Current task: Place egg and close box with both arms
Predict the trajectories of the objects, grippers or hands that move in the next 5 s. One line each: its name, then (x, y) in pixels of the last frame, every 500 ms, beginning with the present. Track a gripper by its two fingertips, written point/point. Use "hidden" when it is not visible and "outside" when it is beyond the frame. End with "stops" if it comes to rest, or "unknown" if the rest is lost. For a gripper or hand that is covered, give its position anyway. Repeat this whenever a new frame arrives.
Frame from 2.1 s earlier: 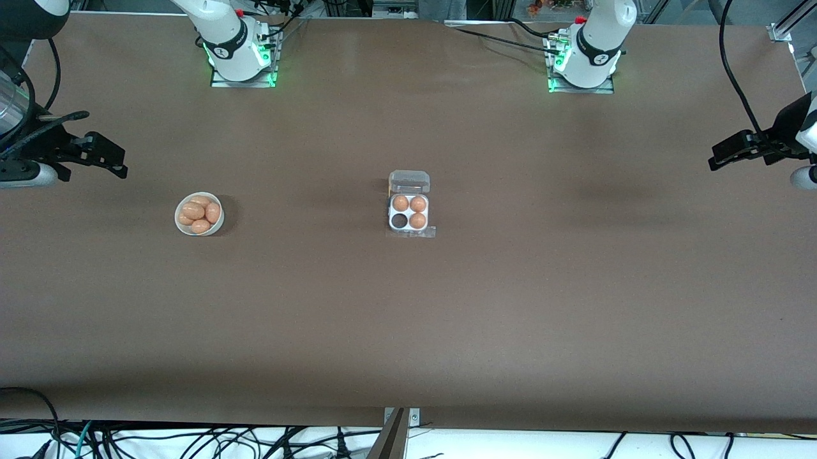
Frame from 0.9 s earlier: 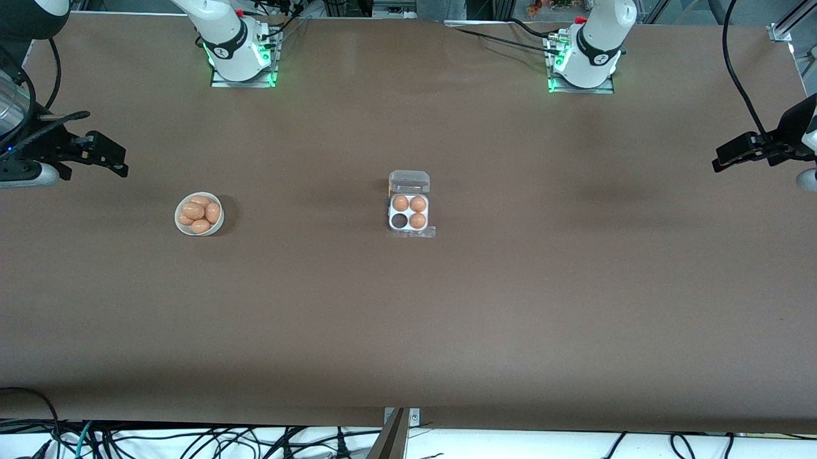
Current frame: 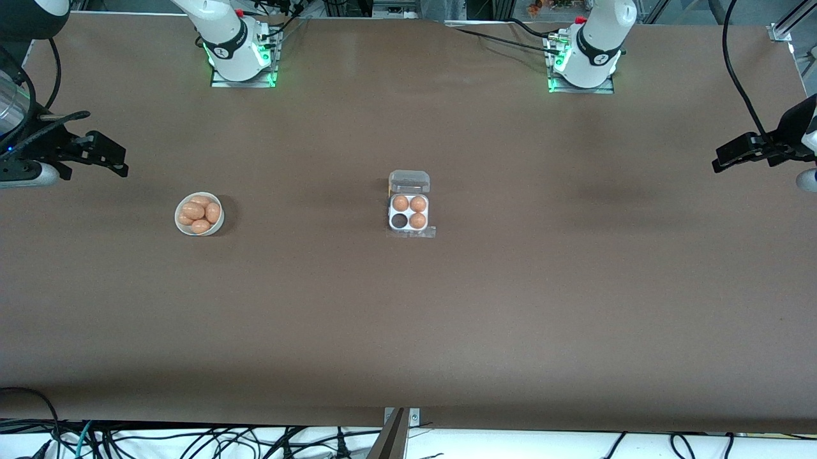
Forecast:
robot's right gripper: (72, 175)/(124, 172) (72, 175)/(124, 172) (92, 193)/(144, 182) (131, 219)/(173, 210) (165, 217)/(198, 211) (175, 210)/(206, 205) (177, 212)/(206, 208) (185, 214)/(205, 210) (189, 214)/(204, 211) stops

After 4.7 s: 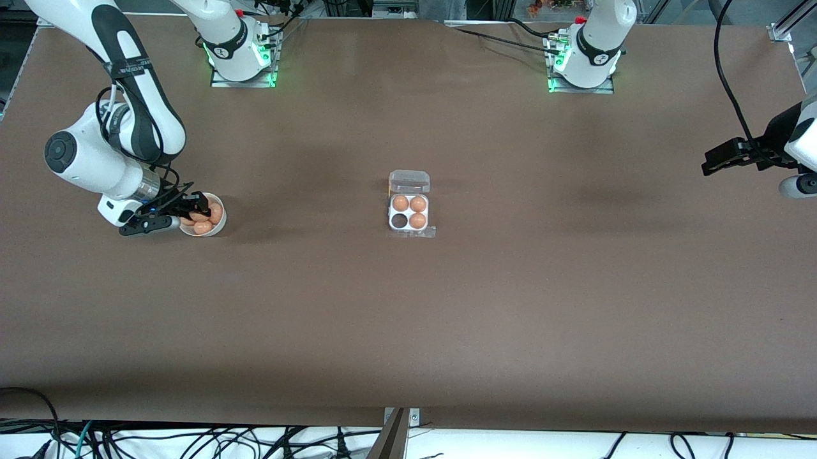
brown egg: (198, 214) (197, 215) (234, 212) (296, 210) (354, 210) (391, 212) hidden hidden hidden (400, 221) (400, 221)
robot's left gripper: (704, 170)/(754, 165) (704, 170)/(754, 165) (704, 170)/(754, 165) (701, 171)/(751, 166) (701, 172)/(750, 167) (696, 173)/(746, 168) (657, 169)/(707, 169) (595, 163)/(641, 170) (561, 162)/(603, 172) (526, 164)/(562, 172) (512, 154)/(526, 158)
robot's right gripper: (192, 216)/(207, 213) (191, 217)/(206, 213) (211, 213)/(228, 210) (286, 207)/(305, 208) (340, 204)/(357, 208) (366, 206)/(383, 210) (382, 205)/(399, 209) (390, 211)/(407, 215) (392, 215)/(408, 219) (386, 215)/(417, 222) (370, 234)/(404, 236)

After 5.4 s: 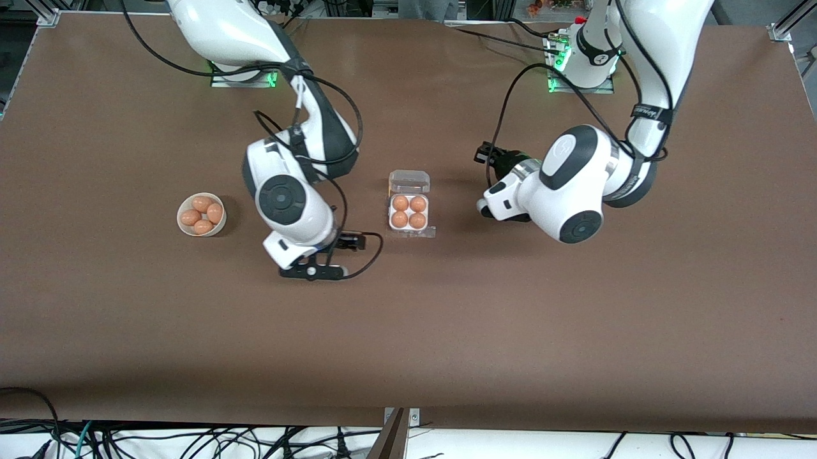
robot's left gripper: (484, 144)/(486, 145) (441, 141)/(444, 141) (423, 149)/(426, 149) (417, 163)/(420, 163) (422, 180)/(425, 180) (471, 212)/(486, 212) (519, 244)/(559, 241) (590, 258)/(637, 253) (696, 234)/(749, 231) (716, 194)/(769, 188) (703, 177)/(755, 172)
robot's right gripper: (316, 245)/(353, 247) (256, 246)/(297, 247) (115, 209)/(163, 215) (96, 156)/(144, 159) (84, 162)/(132, 164) (84, 175)/(133, 177) stops

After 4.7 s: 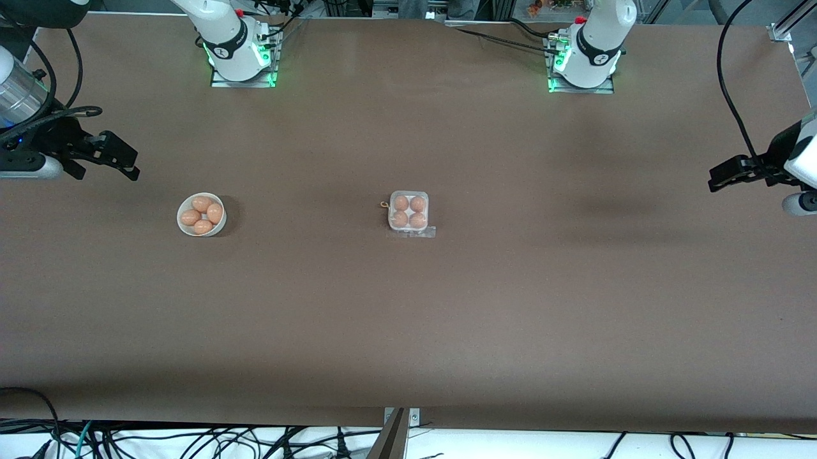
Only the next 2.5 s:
robot's left gripper: (711, 186)/(763, 180) (697, 169)/(748, 166) (695, 163)/(746, 161) (699, 156)/(750, 154) stops

